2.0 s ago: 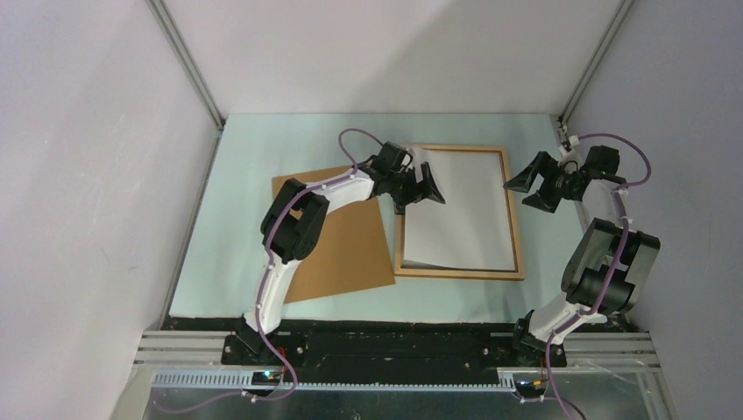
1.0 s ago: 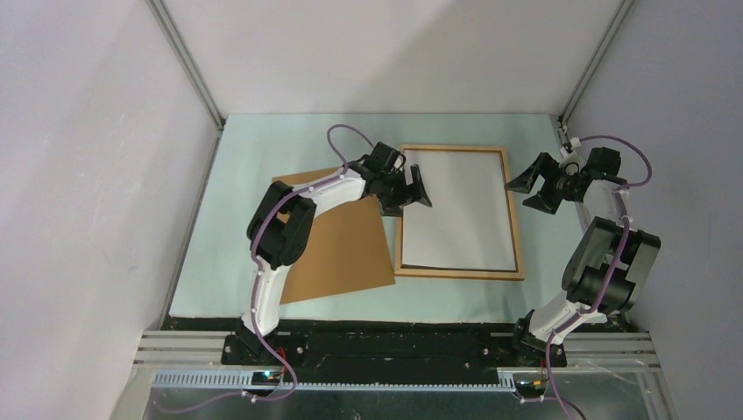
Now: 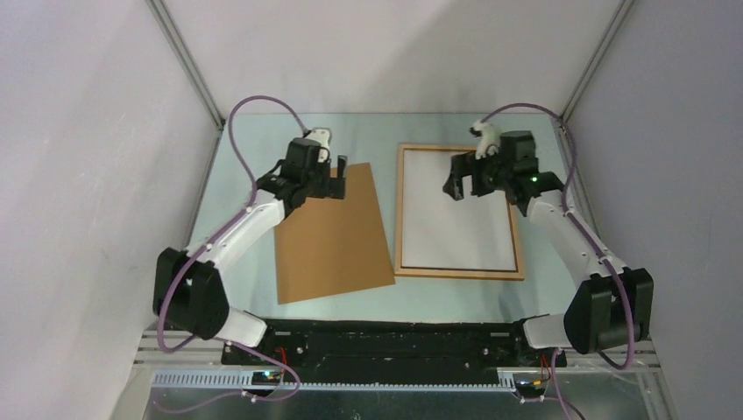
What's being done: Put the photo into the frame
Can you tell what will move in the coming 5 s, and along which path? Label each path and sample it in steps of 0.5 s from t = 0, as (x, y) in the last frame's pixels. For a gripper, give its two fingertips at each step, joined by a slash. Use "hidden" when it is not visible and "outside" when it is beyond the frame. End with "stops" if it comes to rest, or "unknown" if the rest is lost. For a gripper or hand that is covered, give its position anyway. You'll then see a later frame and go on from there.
brown backing board: (330, 232) (330, 232) (330, 232) (329, 232) (326, 234) (325, 234) (329, 233) (332, 227) (333, 218) stops
robot's left gripper: (312, 183)/(343, 187) (264, 210)/(296, 209) (258, 232)/(287, 226) (264, 241)/(292, 234) (270, 236)/(296, 227) (272, 235)/(296, 226) (277, 231)/(299, 223) (279, 221)/(299, 213) (281, 205)/(299, 199) (290, 198)/(304, 191) (291, 199)/(298, 196)
robot's right gripper: (445, 188)/(473, 179) (384, 203)/(407, 184) (357, 206)/(378, 196) (364, 210)/(385, 207) (356, 209)/(374, 211) (359, 204)/(373, 210) (367, 202)/(379, 209) (372, 200)/(382, 207) (373, 200)/(384, 206) (369, 202)/(380, 207) (363, 206)/(373, 210)

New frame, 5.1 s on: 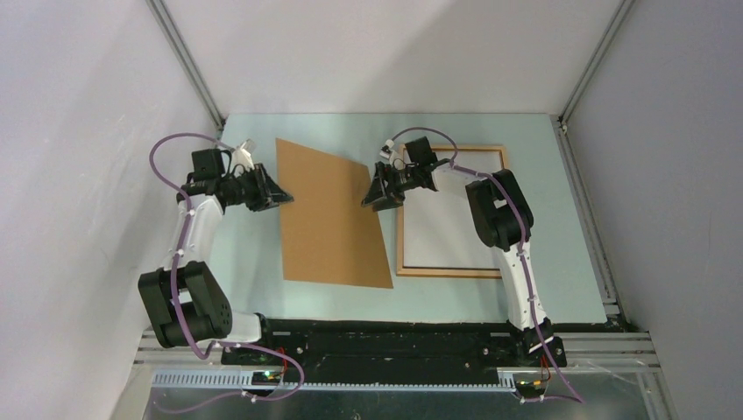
brown backing board: (331, 216) (317, 212) (278, 197) (256, 191) (268, 194) (289, 194) (307, 195) (315, 196) (323, 197) (342, 200) (361, 200)
robot's left gripper: (290, 200)/(293, 199) (284, 194)/(284, 194) (255, 171)/(255, 171) (247, 159)/(247, 159) (266, 162)/(266, 162) (288, 160)/(288, 160) (306, 157)/(307, 157) (310, 157)/(329, 158) (318, 168)/(344, 172) (331, 173)/(355, 179) (330, 174)/(354, 180)
robot's right gripper: (362, 205)/(373, 210) (362, 201)/(376, 207) (365, 185)/(378, 190) (366, 187)/(381, 192) (368, 185)/(382, 190) (367, 182)/(382, 189) (357, 170)/(371, 177) (350, 162)/(363, 170) (349, 158)/(363, 167) (351, 147)/(364, 155) (358, 161)/(372, 165)

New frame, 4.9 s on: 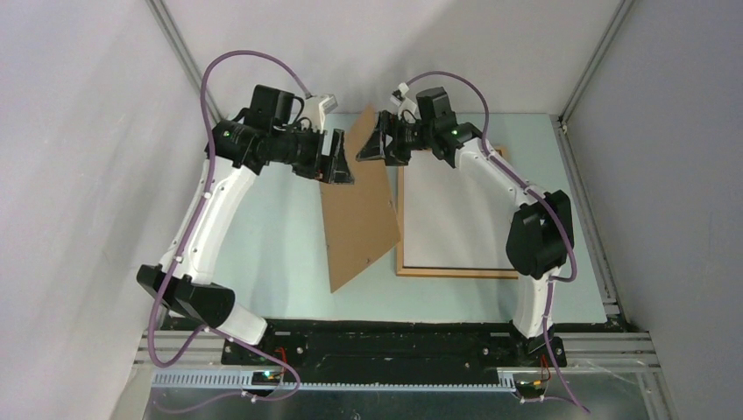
brown backing board: (360, 200) (369, 200) (379, 200) (418, 184) (460, 190) (475, 200) (473, 201) (468, 195) (464, 192) (462, 194) (460, 197)
robot's left gripper: (330, 174)/(354, 180) (327, 177)/(350, 184) (314, 173)/(336, 177) (319, 171)/(340, 175) (322, 175)/(344, 178) (322, 180)/(344, 183) stops
robot's right gripper: (357, 159)/(372, 164) (375, 179)/(375, 179) (402, 180)/(402, 180) (454, 162)/(454, 162) (506, 170)/(506, 170) (512, 186)/(512, 186) (511, 184)/(511, 184) (503, 175)/(503, 175) (500, 173)/(500, 173) (495, 177)/(495, 177) (495, 178)/(495, 178)

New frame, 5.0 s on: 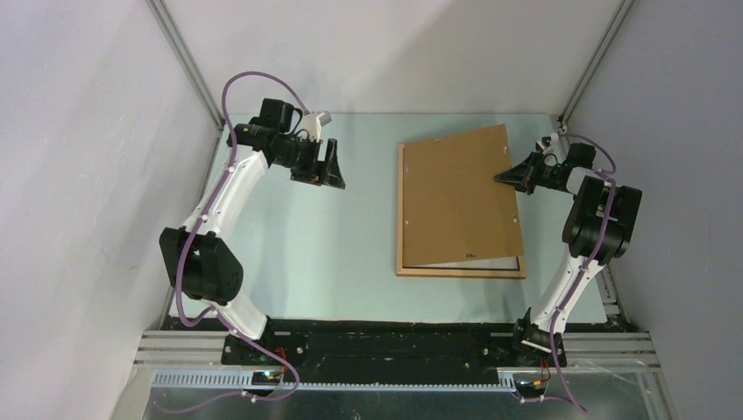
brown backing board: (460, 197) (459, 199) (458, 202) (457, 203) (457, 205) (455, 210) (455, 210) (455, 210) (455, 211) (455, 211) (445, 212)
robot's left gripper: (323, 183)/(344, 186) (323, 183)/(344, 186) (323, 183)/(344, 186) (322, 183)/(344, 186) (322, 185)/(343, 187) (322, 185)/(343, 187) (321, 186)/(343, 188) (322, 191)/(344, 192) (341, 185)/(363, 186) (366, 196)/(388, 196) (375, 198)/(397, 199)
robot's right gripper: (495, 178)/(495, 178) (493, 181)/(493, 181) (493, 184)/(493, 184) (493, 186)/(493, 186) (491, 188)/(491, 188) (485, 189)/(491, 200) (477, 191)/(495, 201) (483, 191)/(507, 196) (491, 187)/(516, 191) (492, 200)/(515, 204) (486, 202)/(504, 206)

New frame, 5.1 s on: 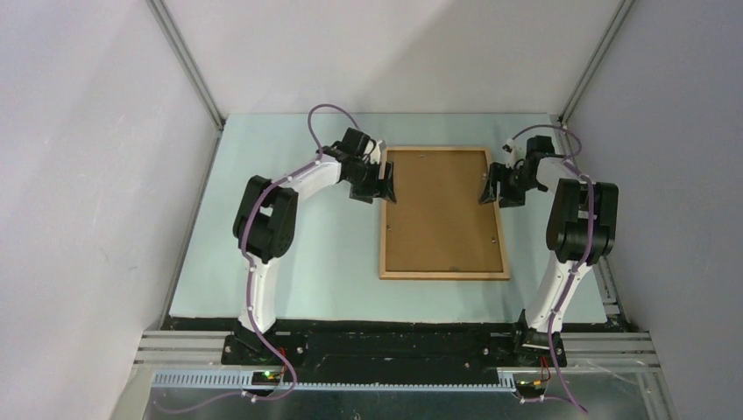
brown backing board: (441, 212) (407, 218) (393, 224) stops
wooden picture frame: (441, 213) (407, 219) (393, 225) stops
robot's left gripper: (374, 202)/(396, 202) (347, 207)/(369, 206) (335, 224)/(356, 224) (326, 196)/(351, 197) (329, 191)/(351, 190) (332, 190)/(348, 190) (335, 190)/(342, 189) (335, 190)/(341, 190) (325, 189)/(347, 188) (318, 225)/(341, 228) (326, 237)/(346, 241)
robot's right gripper: (479, 203)/(496, 206) (446, 210)/(461, 213) (432, 215)/(451, 217) (438, 210)/(462, 208) (445, 205)/(471, 203) (444, 206)/(468, 205) stops

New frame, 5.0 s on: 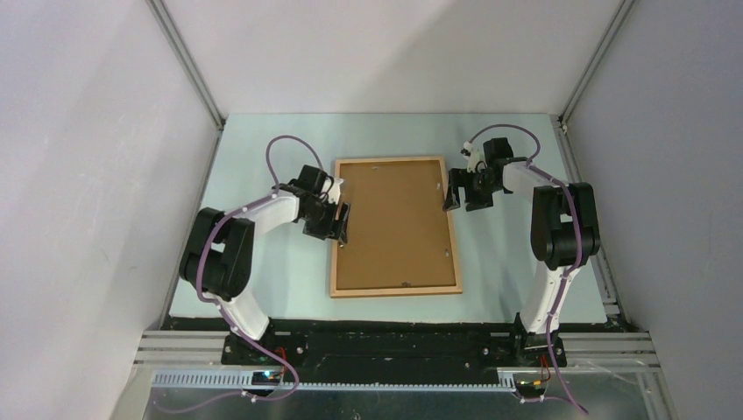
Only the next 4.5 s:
robot's left gripper: (326, 238)/(346, 242) (326, 238)/(343, 241) (329, 238)/(343, 242) (330, 240)/(340, 243) (323, 238)/(341, 244) (324, 212)/(344, 218) (328, 210)/(340, 212) (334, 212)/(339, 213) stops
robot's right gripper: (444, 209)/(465, 209) (445, 209)/(466, 209) (446, 209)/(466, 209) (446, 209)/(466, 209) (446, 208)/(466, 209) (446, 201)/(467, 201) (444, 187)/(465, 187) (439, 182)/(460, 183) (433, 183)/(452, 182) (437, 185)/(449, 184)

